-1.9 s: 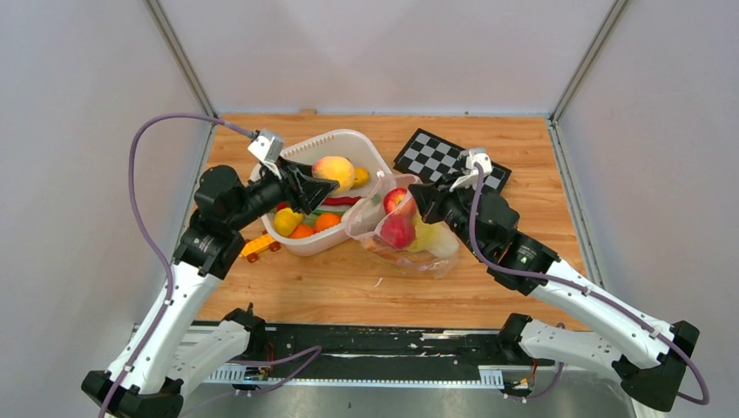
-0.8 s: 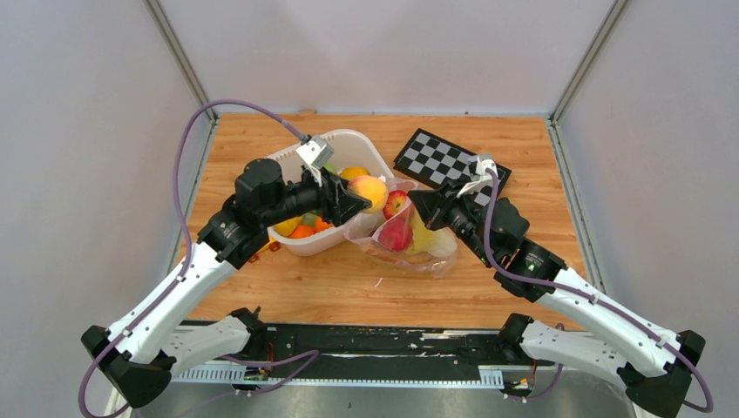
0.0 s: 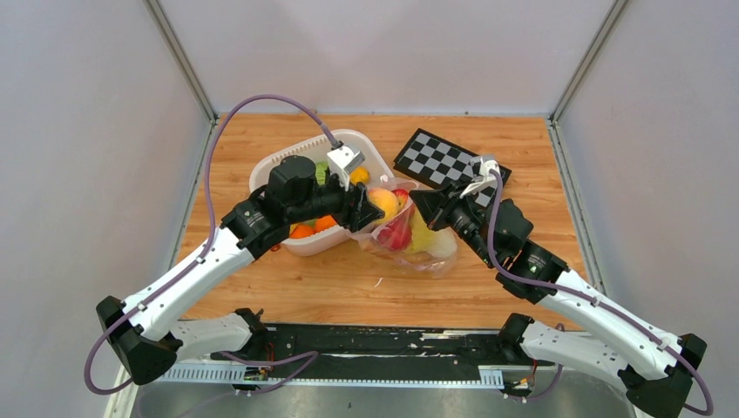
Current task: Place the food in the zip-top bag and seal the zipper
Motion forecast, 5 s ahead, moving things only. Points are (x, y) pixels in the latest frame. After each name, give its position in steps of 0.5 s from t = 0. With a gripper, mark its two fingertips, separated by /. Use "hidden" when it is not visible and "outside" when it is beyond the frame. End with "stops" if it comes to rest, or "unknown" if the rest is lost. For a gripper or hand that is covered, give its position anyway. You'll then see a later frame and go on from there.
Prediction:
clear zip-top bag: (404, 226) (402, 227) (403, 228) (405, 229) (406, 229) (411, 231) (417, 231) (422, 229) (426, 226) stops
yellow-pink peach: (381, 204) (386, 200) (394, 199) (399, 201) (404, 200) (409, 201) (418, 201) (429, 201) (438, 201) (441, 200) (441, 194)
yellow-white napa cabbage: (430, 236) (423, 238) (421, 239) (425, 240) (428, 241) (437, 243) (443, 244) (447, 244) stops
red apple: (395, 234) (390, 233) (388, 234) (393, 236) (395, 237) (401, 238) (408, 237) (415, 234) (420, 232) (423, 231) (422, 224)
robot's left gripper: (369, 198)/(383, 213) (371, 195)/(387, 209) (384, 192)/(400, 204) (391, 197)/(410, 214) (399, 200)/(408, 209) (405, 207)/(414, 216) (387, 196)/(403, 211) (335, 174)/(366, 189) (325, 191)/(354, 198) (330, 205)/(357, 211) (326, 211)/(352, 216)
robot's right gripper: (412, 191)/(413, 191) (411, 193)/(412, 192) (408, 194)/(409, 194) (415, 195)/(415, 195) (416, 194)/(416, 194) (416, 194)/(417, 194) (423, 191)/(424, 191) (439, 192)/(440, 192) (451, 195)/(451, 195) (456, 195)/(457, 195) (453, 187)/(454, 187)

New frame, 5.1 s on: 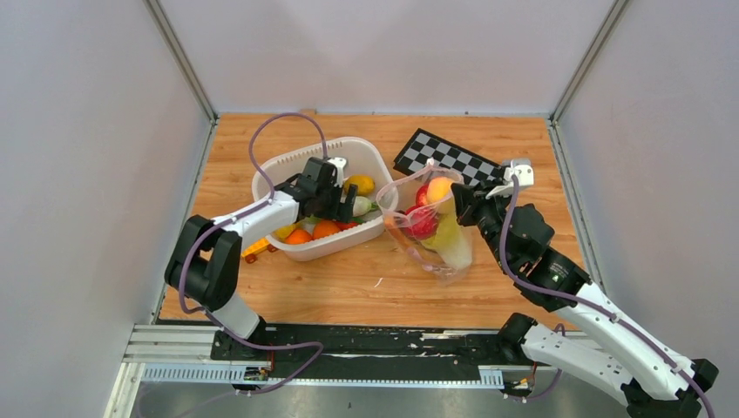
orange: (326, 231) (326, 231) (326, 230) (338, 223) (346, 220) (349, 219) (349, 219) (349, 219) (349, 220) (346, 224) hidden
robot's left gripper: (326, 210)/(352, 217) (305, 184)/(334, 189) (288, 190)/(311, 197) (296, 196)/(309, 201) (302, 194)/(308, 197) (307, 191)/(311, 193) (297, 189)/(315, 195) (292, 195)/(315, 200) (332, 211)/(355, 217) (339, 228)/(366, 228) (344, 233)/(369, 232)

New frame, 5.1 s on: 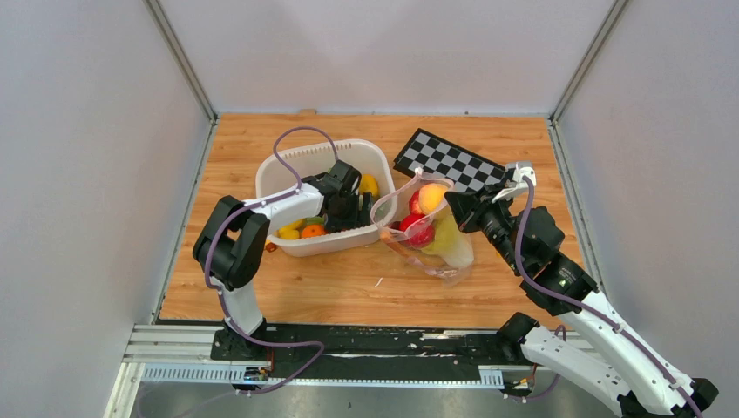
yellow-pink peach: (433, 197) (433, 197) (432, 199) (432, 200) (433, 201) (434, 202) (433, 205) (432, 206) (432, 208) (437, 207) (450, 207)
orange: hidden (338, 193) (338, 183) (360, 190) (383, 203) (403, 215) (399, 227) (398, 234) (401, 237) (405, 232) (412, 220)
red apple: (417, 230) (417, 230) (417, 230) (418, 232) (420, 234) (422, 236) (424, 239) (426, 241) (428, 243) (430, 239) (432, 234)
robot's left gripper: (344, 233)/(369, 232) (331, 203)/(358, 204) (329, 189)/(355, 191) (383, 191)/(401, 205) (403, 206)/(421, 225) (397, 201)/(418, 225) (374, 189)/(398, 211) (363, 209)/(383, 222) (381, 228)/(389, 235) (398, 206)/(398, 206) (406, 190)/(406, 190)
robot's right gripper: (448, 193)/(449, 193) (447, 193)/(448, 193) (447, 194)/(447, 194) (443, 195)/(444, 195) (448, 197)/(448, 197) (448, 197)/(449, 197) (448, 198)/(449, 197) (448, 198)/(449, 197) (447, 198)/(448, 198) (450, 201)/(451, 201) (457, 209)/(457, 209)

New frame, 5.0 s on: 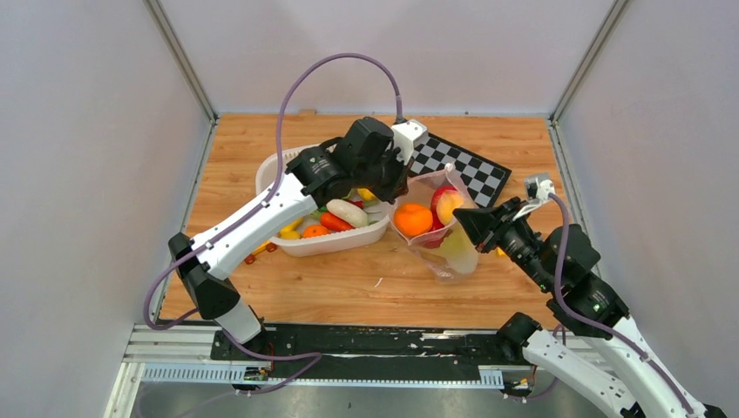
clear zip-top bag: (438, 222) (421, 219) (415, 219) (411, 223) (411, 223) (407, 222) (418, 231) (430, 242) (430, 244) stops
yellow-pink peach: (451, 207) (432, 198) (426, 197) (419, 197) (418, 197) (419, 196) (431, 203) (442, 210) (441, 209) (440, 209) (436, 215)
orange: (412, 219) (408, 223) (399, 226) (395, 230) (394, 230) (395, 226) (402, 232) (406, 240) (406, 239) (406, 239) (400, 244)
yellow-white napa cabbage: (457, 247) (430, 243) (428, 239) (427, 237) (427, 237) (419, 240) (429, 258) (444, 272) (440, 272) stops
red apple: (432, 233) (420, 229) (417, 226) (414, 229) (413, 229) (410, 227) (418, 236) (426, 246) stops
robot's left gripper: (407, 192)/(407, 192) (412, 194)/(412, 194) (379, 176)/(401, 191) (346, 203)/(372, 215) (356, 224)/(379, 226) (375, 222)/(375, 222) (397, 188)/(397, 188) (404, 214)/(404, 214) (415, 215)/(415, 215) stops
robot's right gripper: (454, 210)/(455, 210) (436, 211)/(436, 211) (438, 206)/(439, 206) (434, 203)/(435, 203) (432, 201)/(432, 202) (431, 202)/(431, 202) (434, 215)/(435, 215) (421, 217)/(421, 217) (412, 212)/(412, 212) (417, 214)/(418, 214) (411, 237)/(412, 237)

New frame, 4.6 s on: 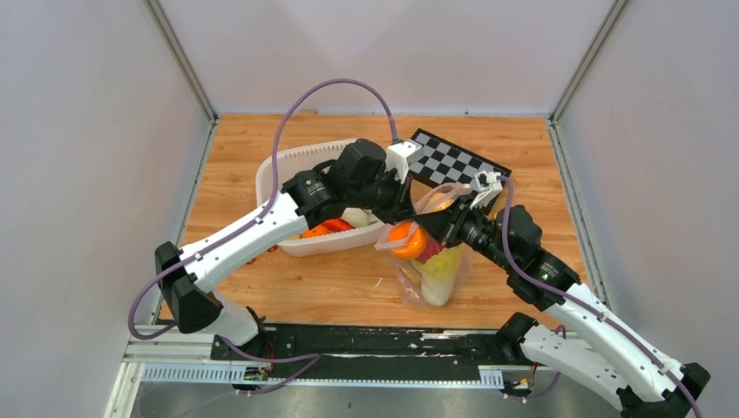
clear zip-top bag: (430, 246) (429, 250) (428, 255) (419, 246) (414, 238) (414, 242) (408, 238) (408, 240) (406, 242) (403, 242) (396, 264)
yellow-pink peach: (440, 209) (435, 216) (430, 222) (429, 218) (430, 214) (428, 213) (419, 208) (420, 211) hidden hidden hidden
orange: (406, 240) (399, 244) (392, 248) (398, 250) (410, 248) (408, 245) (396, 239) hidden hidden (392, 236) (382, 243)
yellow-white napa cabbage: (436, 272) (435, 276) (433, 280) (422, 269) (416, 263) (420, 267) (418, 262) (418, 262) (417, 262) (414, 263) (408, 285)
red apple: (425, 246) (421, 250) (418, 255) (417, 247) (419, 239) (422, 244) (416, 244) (416, 244) (413, 242) (407, 240) (396, 254)
robot's left gripper: (417, 217)/(417, 217) (416, 217)/(416, 217) (412, 222)/(412, 222) (413, 219)/(413, 219) (420, 223)/(420, 223) (417, 222)/(424, 229) (411, 216)/(425, 231) (406, 221)/(420, 243) (407, 230)/(407, 230) (406, 231)/(406, 231) (401, 240)/(401, 240)
robot's right gripper: (417, 217)/(418, 217) (407, 240)/(408, 240) (408, 245)/(408, 245) (422, 237)/(422, 237) (422, 227)/(422, 227) (424, 214)/(424, 214) (424, 210)/(424, 210) (423, 209)/(423, 209) (424, 209)/(425, 209) (443, 197)/(462, 192) (457, 187)/(474, 176)

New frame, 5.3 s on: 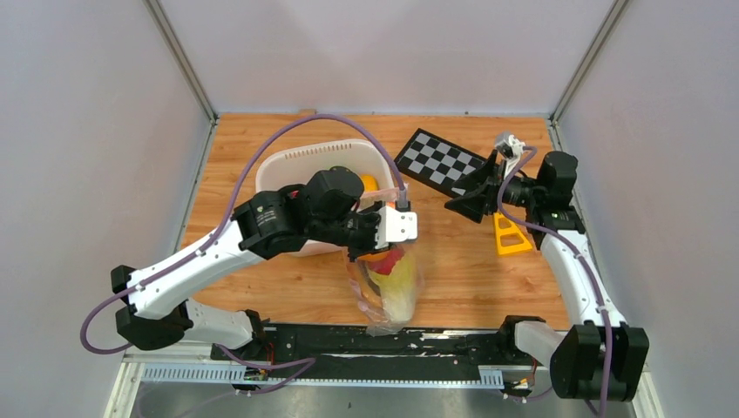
clear zip-top bag: (386, 264) (390, 278) (388, 283) (388, 287) (388, 285) (390, 270) (395, 233) (390, 239) (401, 245) (409, 247) (409, 247)
yellow-pink peach: hidden (409, 234) (405, 236) (404, 238) (402, 237) (399, 233) (400, 214) (400, 215) (403, 222) (406, 224) (409, 226)
orange: (374, 245) hidden hidden hidden hidden hidden (362, 223) (362, 222) (363, 226) (366, 238) (366, 237)
yellow-white napa cabbage: (396, 288) (396, 311) (394, 316) (395, 320) (395, 317) (398, 299) (401, 257) (388, 272) (398, 276) (416, 272) (416, 272)
red apple: (387, 260) (387, 274) (384, 280) (384, 285) (383, 283) (385, 271) (388, 237) (380, 238) (386, 244) (397, 250) (397, 251)
robot's left gripper: (396, 248)/(396, 248) (395, 260)/(395, 260) (394, 268)/(394, 268) (395, 273)/(395, 273) (393, 274)/(393, 274) (389, 269)/(389, 269) (368, 231)/(368, 231) (358, 210)/(358, 210) (348, 198)/(356, 212) (349, 174)/(372, 211) (422, 187)/(432, 225)
robot's right gripper: (445, 202)/(452, 183) (433, 216)/(430, 194) (427, 233)/(417, 207) (422, 233)/(411, 207) (417, 229)/(411, 218) (415, 219)/(415, 219) (420, 198)/(420, 198) (426, 200)/(427, 200) (424, 206)/(425, 205) stops

